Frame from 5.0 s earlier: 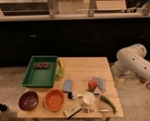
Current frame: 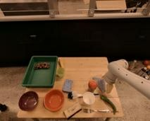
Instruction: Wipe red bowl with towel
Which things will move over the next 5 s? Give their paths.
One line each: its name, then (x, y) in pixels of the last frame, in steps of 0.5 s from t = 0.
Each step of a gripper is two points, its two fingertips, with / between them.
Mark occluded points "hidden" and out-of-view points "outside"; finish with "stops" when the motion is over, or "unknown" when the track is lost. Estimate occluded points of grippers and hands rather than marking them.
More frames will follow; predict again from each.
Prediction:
robot's right gripper: (108, 94)/(103, 80) (108, 94)/(103, 81) (107, 92)/(103, 83) (106, 90)/(104, 86) (108, 93)/(104, 82) (109, 94)/(103, 79) (105, 93)/(97, 79) (101, 91)/(96, 82) (99, 87)/(98, 86) (100, 86)/(99, 86) (102, 85)/(101, 84)

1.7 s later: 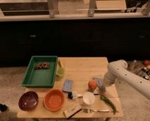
blue-gray towel: (100, 84) (100, 84) (100, 84) (100, 84) (100, 83) (100, 83) (100, 82) (98, 82) (94, 83) (89, 84) (85, 85)
robot's right gripper: (105, 90)/(103, 85) (109, 94)/(104, 80) (108, 94)/(101, 79) (104, 93)/(96, 80) (100, 90)/(96, 84) (99, 87)/(99, 86) (101, 85)/(101, 85) (100, 84)/(100, 84) (100, 84)/(98, 82) (95, 82)/(94, 81) (91, 81)/(90, 80)

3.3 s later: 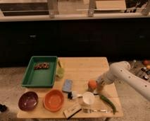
blue-gray towel: (100, 82) (95, 83) (91, 84) (87, 85) (83, 85) (78, 86) (74, 87) (70, 88) (65, 89) (61, 89) (57, 90)
robot's right gripper: (102, 85)/(101, 84) (100, 83)/(99, 82) (96, 82)/(95, 81) (94, 82)/(93, 81) (88, 82)/(87, 81) (83, 83)/(82, 82) (79, 85)/(78, 85) (73, 88)/(72, 88) (71, 90)/(70, 89) (64, 92)/(63, 92) (61, 94)/(60, 94)

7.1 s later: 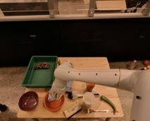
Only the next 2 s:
blue-gray towel: (52, 97) (52, 98) (51, 100) (52, 101) (54, 99)
robot's right gripper: (56, 100)/(55, 100) (54, 102)/(53, 102) (54, 105)/(53, 104) (54, 106)/(53, 105) (56, 104)/(55, 103)

